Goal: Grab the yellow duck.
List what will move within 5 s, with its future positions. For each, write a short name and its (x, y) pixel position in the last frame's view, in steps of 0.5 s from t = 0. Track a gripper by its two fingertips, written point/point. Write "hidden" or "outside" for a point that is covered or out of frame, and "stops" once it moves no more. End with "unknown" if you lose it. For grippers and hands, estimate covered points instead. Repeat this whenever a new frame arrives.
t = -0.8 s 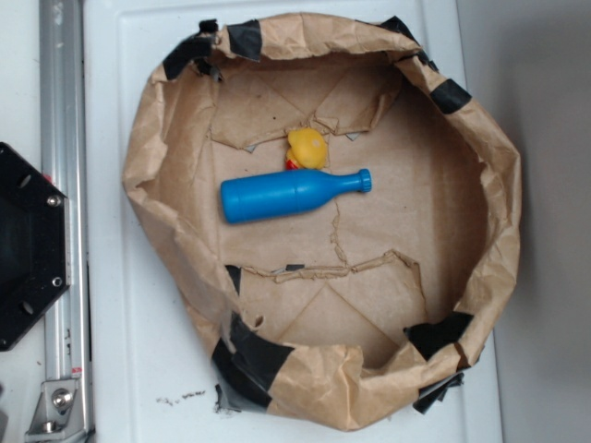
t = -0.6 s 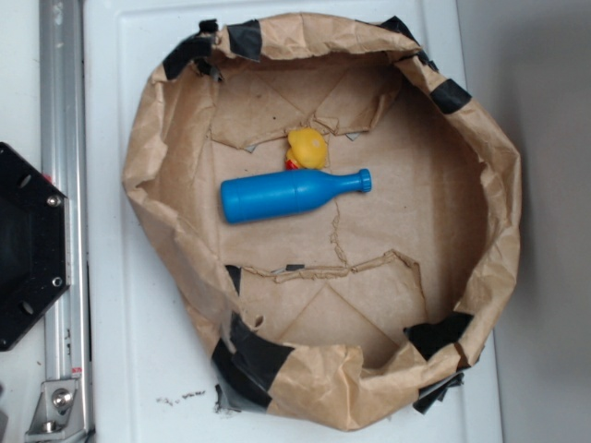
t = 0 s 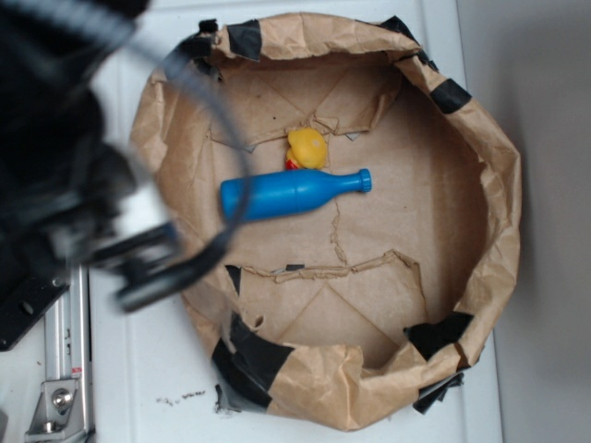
yellow rubber duck: (306, 150) (306, 150) (306, 150) (306, 150) (306, 150) (306, 150) (306, 150) (304, 159) (303, 169) (291, 181) (272, 198)
blue plastic bottle: (290, 194) (290, 194) (290, 194) (290, 194) (290, 194) (290, 194) (290, 193) (290, 201) (290, 211) (290, 223) (291, 238)
black robot gripper: (65, 115)/(148, 221) (174, 130)/(300, 194) (238, 132)/(390, 161) (239, 134)/(390, 162) (258, 126)/(392, 148) (265, 146)/(390, 165) (274, 155)/(396, 174) (274, 144)/(391, 158) (270, 137)/(386, 148) (248, 163)/(360, 174) (212, 197)/(314, 208)

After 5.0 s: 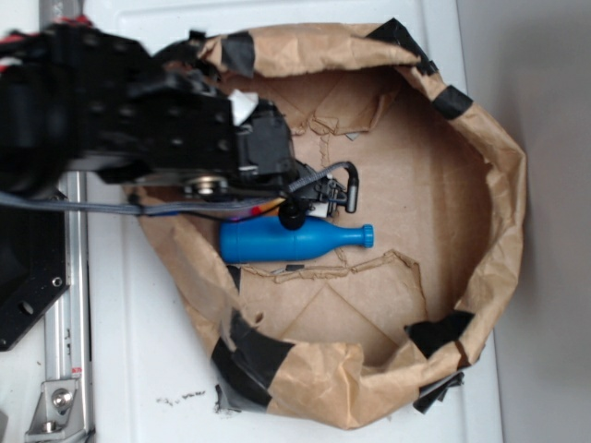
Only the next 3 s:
blue plastic bottle: (291, 238) (291, 238) (292, 246) (293, 251) (293, 260) (292, 269) hidden
black robot gripper: (212, 197)/(314, 208) (212, 193)/(314, 203) (236, 204)/(333, 221) (259, 212)/(349, 231) (258, 216)/(333, 239) (270, 213)/(332, 244) (319, 192)/(379, 238)

